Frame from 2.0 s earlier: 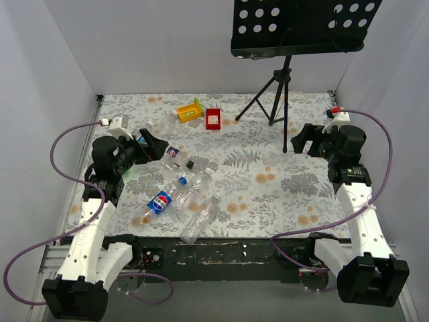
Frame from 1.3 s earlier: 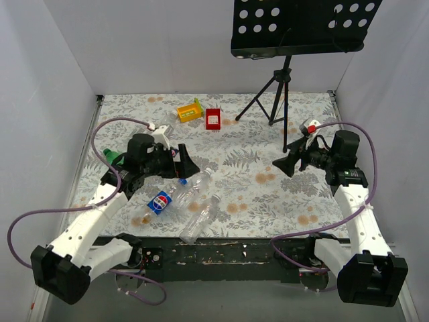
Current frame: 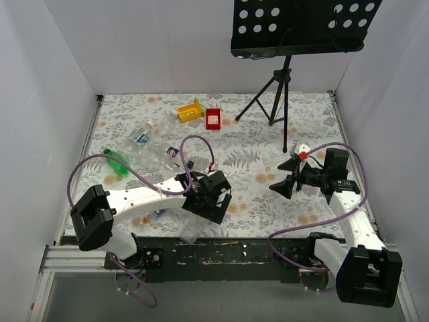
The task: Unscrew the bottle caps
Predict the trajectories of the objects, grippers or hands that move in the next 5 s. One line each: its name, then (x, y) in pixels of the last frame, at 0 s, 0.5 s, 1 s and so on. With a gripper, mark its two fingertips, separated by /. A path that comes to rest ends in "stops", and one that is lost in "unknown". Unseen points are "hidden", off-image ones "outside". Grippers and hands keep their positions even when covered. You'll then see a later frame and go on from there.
clear plastic bottle with white cap: (200, 220) (200, 220) (200, 220) (200, 220) (202, 221) (208, 222) (217, 218) (226, 210) (232, 199) (232, 194) (229, 190)
robot's left gripper: (194, 210)/(217, 220) (193, 212)/(216, 221) (192, 213)/(215, 224) (190, 217)/(213, 227) (192, 221)/(211, 230) (199, 224)/(210, 229) (216, 219)/(226, 226) (226, 210)/(233, 219) (230, 201)/(236, 212) (233, 197)/(237, 209) (230, 195)/(234, 205)
robot's right gripper: (269, 185)/(277, 167) (269, 185)/(277, 167) (269, 186)/(277, 167) (269, 186)/(277, 167) (269, 186)/(277, 167) (269, 186)/(277, 167) (269, 187)/(276, 168) (274, 175)/(283, 155) (275, 184)/(279, 166) (262, 186)/(262, 173) (261, 187)/(261, 173)

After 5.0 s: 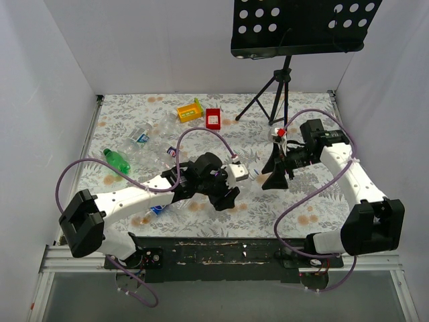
clear plastic bottle with white cap: (229, 190) (229, 191) (230, 191) (229, 191) (227, 193) (225, 197) (224, 195) (223, 194) (223, 192) (222, 190) (220, 189)
robot's left gripper: (230, 195)/(234, 206) (228, 198)/(233, 208) (230, 198)/(235, 208) (230, 198)/(235, 208) (227, 199)/(231, 210) (227, 201)/(229, 212) (226, 198)/(228, 209) (225, 197)/(227, 207) (225, 192)/(228, 203) (224, 193)/(227, 204) (222, 191)/(225, 202)
robot's right gripper: (261, 187)/(261, 173) (259, 189)/(259, 172) (257, 190)/(255, 173) (254, 184)/(252, 174) (253, 186)/(251, 180) (251, 188)/(248, 180) (251, 186)/(248, 178) (250, 185)/(248, 177) (254, 191)/(249, 172) (260, 185)/(258, 164) (265, 186)/(265, 166)

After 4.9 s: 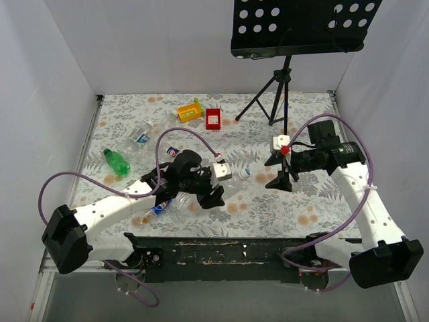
clear plastic bottle with white cap: (220, 189) (219, 186) (218, 183) (218, 183) (219, 182) (219, 182) (219, 182) (220, 181) (224, 182) (225, 183) (222, 192)
robot's left gripper: (222, 192)/(225, 203) (220, 189)/(224, 200) (221, 187)/(225, 198) (222, 186)/(226, 197) (223, 186)/(227, 197) (224, 186)/(228, 197) (224, 186)/(228, 196) (225, 185)/(229, 195) (229, 185)/(233, 196) (230, 186)/(234, 197) (228, 194)/(230, 205)
robot's right gripper: (265, 186)/(264, 165) (267, 187)/(268, 167) (266, 182)/(268, 164) (264, 180)/(266, 165) (264, 178)/(265, 164) (264, 177)/(265, 163) (263, 176)/(265, 164) (263, 175)/(266, 164) (255, 171)/(257, 161) (249, 167)/(250, 164) (249, 179)/(248, 174)

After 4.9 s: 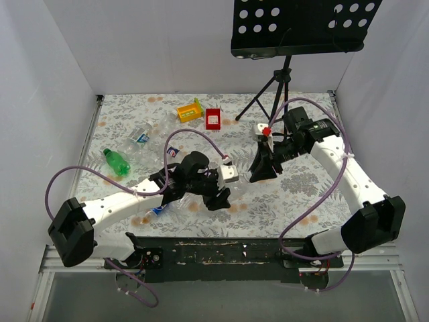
robot's left gripper: (227, 194)/(230, 205) (226, 198)/(228, 209) (225, 199)/(227, 209) (225, 199)/(227, 209) (225, 196)/(227, 207) (229, 186)/(233, 196) (232, 183)/(237, 194) (234, 184)/(237, 195) (229, 197)/(229, 206) (226, 190)/(228, 200) (224, 186)/(227, 196)
robot's right gripper: (249, 179)/(248, 174) (249, 185)/(246, 178) (248, 187)/(246, 180) (249, 188)/(246, 177) (254, 181)/(254, 160) (258, 169)/(264, 159) (256, 166)/(260, 163) (257, 169)/(258, 165) (253, 182)/(251, 174) (252, 184)/(249, 169) (254, 180)/(252, 159)

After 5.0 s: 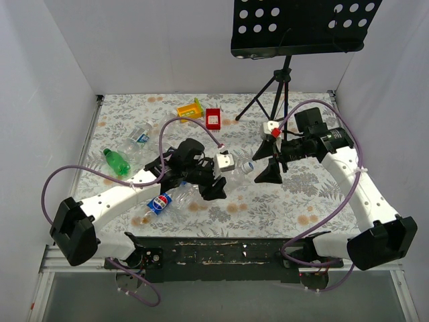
robot's right gripper: (254, 180)/(252, 159) (260, 182)/(260, 161) (259, 182)/(260, 164) (260, 180)/(262, 163) (261, 178)/(263, 163) (261, 177)/(263, 162) (262, 176)/(263, 162) (260, 175)/(262, 163) (260, 173)/(262, 162) stops

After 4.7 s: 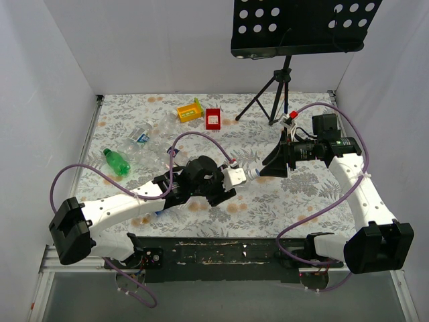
robot's right gripper: (259, 172)/(262, 163) (259, 171)/(262, 161) (259, 171)/(262, 161) (259, 171)/(262, 161) (259, 171)/(262, 161) (259, 170)/(262, 162) (256, 170)/(259, 163) (252, 174)/(255, 168) (253, 176)/(254, 172) (248, 181)/(246, 174) (247, 182)/(245, 165)

